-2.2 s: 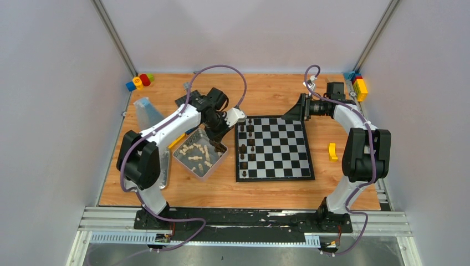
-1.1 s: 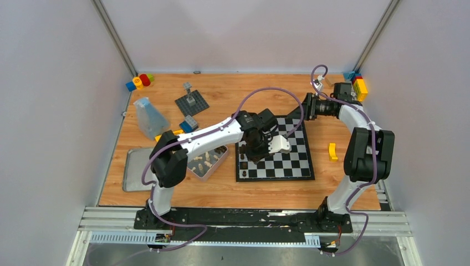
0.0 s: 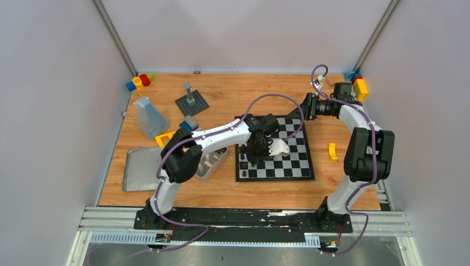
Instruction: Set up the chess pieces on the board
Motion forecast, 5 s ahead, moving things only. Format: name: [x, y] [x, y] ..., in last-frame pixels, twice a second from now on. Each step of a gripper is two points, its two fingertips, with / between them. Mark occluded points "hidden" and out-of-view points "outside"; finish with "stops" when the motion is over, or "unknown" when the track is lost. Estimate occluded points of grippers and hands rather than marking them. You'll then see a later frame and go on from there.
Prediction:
robot's left gripper: [255, 163]/[255, 165] [253, 159]/[253, 165] [222, 135]/[225, 142] [204, 140]/[209, 144] [208, 139]/[213, 142] [211, 140]/[216, 143] [213, 144]/[216, 146] [213, 144]/[216, 148] stops

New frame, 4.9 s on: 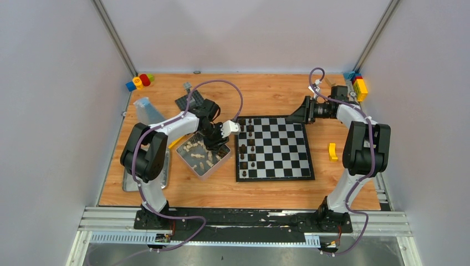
dark chess piece: [222, 151] [222, 151] [222, 151] [219, 148] [216, 145] [216, 141] [213, 141] [210, 145] stops
tall dark chess piece: [220, 149] [220, 149] [220, 149] [216, 148] [213, 147] [211, 144] [208, 143] [207, 146] stops
dark pawn: [224, 152] [224, 152] [224, 152] [219, 150] [214, 148] [212, 146] [210, 146] stops
robot's left gripper: [217, 144]/[218, 151] [215, 145]/[216, 149] [214, 148]/[214, 150] [211, 149]/[211, 151] [207, 147]/[208, 148] [206, 145]/[206, 146] [203, 143]/[203, 145] [202, 147]/[203, 148] stops
robot's right gripper: [287, 119]/[290, 120] [287, 119]/[290, 120] [287, 119]/[290, 120] [287, 119]/[289, 120] [282, 119]/[284, 120] [247, 122]/[248, 120] [226, 137]/[226, 136] [218, 140]/[219, 139] [214, 141]/[214, 140] stops

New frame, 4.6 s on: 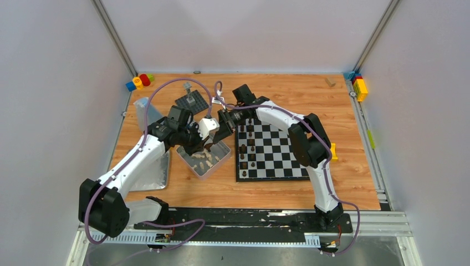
dark chess piece: [209, 146] [209, 146] [208, 146] [214, 138] [227, 128] [242, 124] [242, 129] [243, 131] stops
robot's right gripper: [213, 142]/[214, 142] [214, 142]/[214, 142] [214, 143]/[214, 143] [219, 137]/[219, 137] [229, 128]/[230, 128] [242, 124]/[243, 122] [243, 132]/[244, 131] stops

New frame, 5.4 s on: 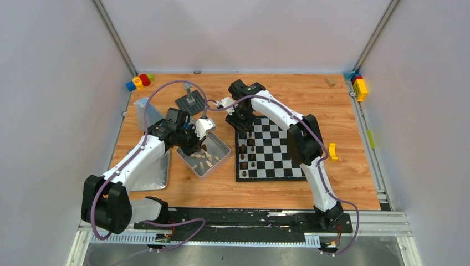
tall dark chess piece: [203, 148] [205, 141] [209, 130] [210, 125] [209, 124] [209, 123] [209, 123] [209, 123] [209, 123] [206, 124] [200, 130]
dark pawn: [204, 150] [208, 143] [213, 132] [215, 126] [214, 124] [214, 125] [214, 125] [214, 125] [213, 125] [216, 125] [229, 125]
robot's left gripper: [199, 149]/[200, 150] [201, 143]/[202, 144] [206, 129]/[206, 130] [209, 128]/[210, 129] [208, 126]/[209, 127] [208, 127]/[209, 128] [208, 127]/[209, 128] [208, 128]/[209, 128] [207, 127]/[208, 128] [207, 127]/[207, 127] [198, 134]/[199, 134]
robot's right gripper: [243, 136]/[246, 131] [238, 119]/[241, 115] [224, 125]/[225, 123] [217, 128]/[216, 126] [215, 129]/[215, 128] [214, 130]/[214, 129] [214, 129]/[213, 128] [214, 126]/[213, 126] [215, 128]/[214, 127] [215, 127]/[215, 127] [231, 128]/[231, 128]

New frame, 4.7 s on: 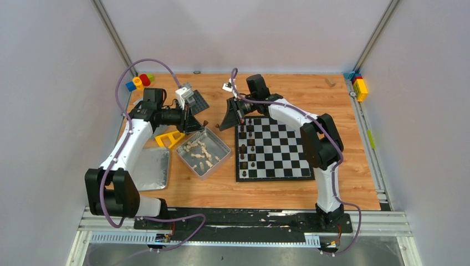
tall dark chess piece: [204, 124] [209, 136] [240, 147] [275, 153] stops
dark pawn: [218, 126] [246, 118] [287, 110] [316, 115] [315, 123] [301, 132] [290, 134] [286, 134] [285, 134] [284, 140] [278, 130]
robot's left gripper: [203, 127]/[204, 128] [201, 138]/[202, 139] [242, 144]/[242, 145] [274, 154]/[274, 155] [273, 149]/[274, 158] [274, 126]/[278, 138] [280, 127]/[284, 131] [284, 131]/[287, 133] [285, 134]/[287, 135] [286, 135]/[286, 135] [279, 135]/[279, 135]
robot's right gripper: [220, 129]/[220, 128] [240, 124]/[240, 123] [288, 111]/[288, 111] [317, 117]/[317, 117] [316, 125]/[317, 125] [298, 135]/[298, 135] [288, 138]/[288, 138] [285, 138]/[285, 137] [284, 137]/[285, 137] [285, 137]/[285, 136] [291, 119]/[294, 118]

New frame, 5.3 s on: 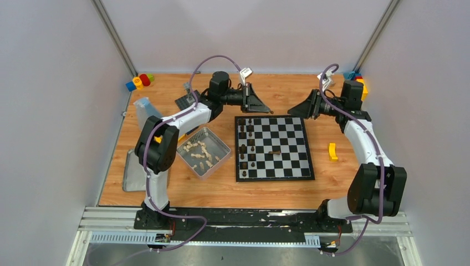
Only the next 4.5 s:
dark pawn: [271, 112] [270, 109] [268, 106] [268, 105] [267, 106] [269, 107] [272, 118] [258, 155] [254, 167] [253, 173]
robot's left gripper: [270, 110]/[270, 110] [267, 104]/[267, 104] [267, 103]/[267, 103] [267, 103]/[267, 103] [267, 104]/[267, 104] [263, 113]/[267, 106] [231, 99]/[238, 96] [192, 83]/[207, 88] [178, 86]/[197, 91] [176, 85]/[195, 90]
robot's right gripper: [287, 111]/[290, 110] [272, 107]/[275, 106] [270, 106]/[271, 105] [268, 106]/[268, 106] [268, 106]/[268, 106] [270, 106]/[270, 106] [274, 118]/[274, 117] [255, 161]/[255, 159] [255, 171]/[255, 169] [256, 173]/[256, 171]

